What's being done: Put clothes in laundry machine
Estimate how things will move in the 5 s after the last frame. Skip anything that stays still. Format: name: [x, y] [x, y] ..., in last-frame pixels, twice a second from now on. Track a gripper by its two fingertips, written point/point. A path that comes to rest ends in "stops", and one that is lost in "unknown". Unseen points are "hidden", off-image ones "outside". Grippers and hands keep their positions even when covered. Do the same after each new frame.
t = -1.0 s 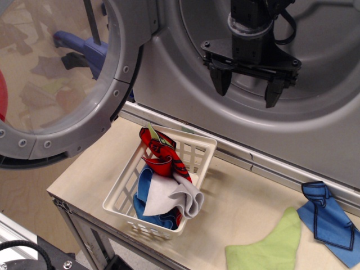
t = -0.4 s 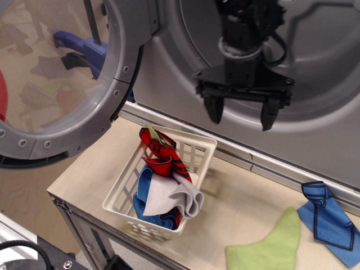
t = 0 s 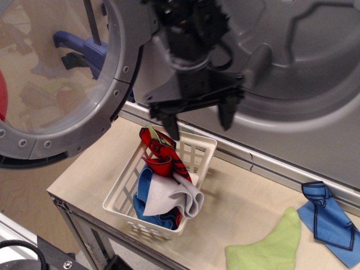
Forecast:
red patterned cloth: [166, 161] [166, 163] [165, 169] [172, 177] [177, 169] [208, 128] [261, 83] [292, 70] [310, 56] [302, 58] [301, 53]
light gray cloth: [173, 195] [173, 196] [172, 198] [177, 196] [172, 191] [202, 150] [254, 105] [285, 90] [307, 76] [294, 85] [294, 85]
plain blue cloth: [153, 201] [153, 202] [153, 204] [155, 205] [156, 198] [176, 163] [217, 118] [236, 98] [249, 84] [239, 91] [239, 91]
small green cloth: [159, 139] [159, 140] [159, 148] hidden hidden [223, 121] [270, 80] hidden hidden [316, 53] [311, 39]
black robot gripper: [175, 140]/[226, 130] [153, 155]/[198, 139] [138, 175]/[181, 161] [153, 184]/[189, 171] [170, 163]/[183, 159] [197, 119]/[211, 116] [249, 69]/[263, 66] [280, 57]/[294, 55] [301, 45]/[318, 44] [272, 62]/[315, 57] [251, 80]/[302, 73]

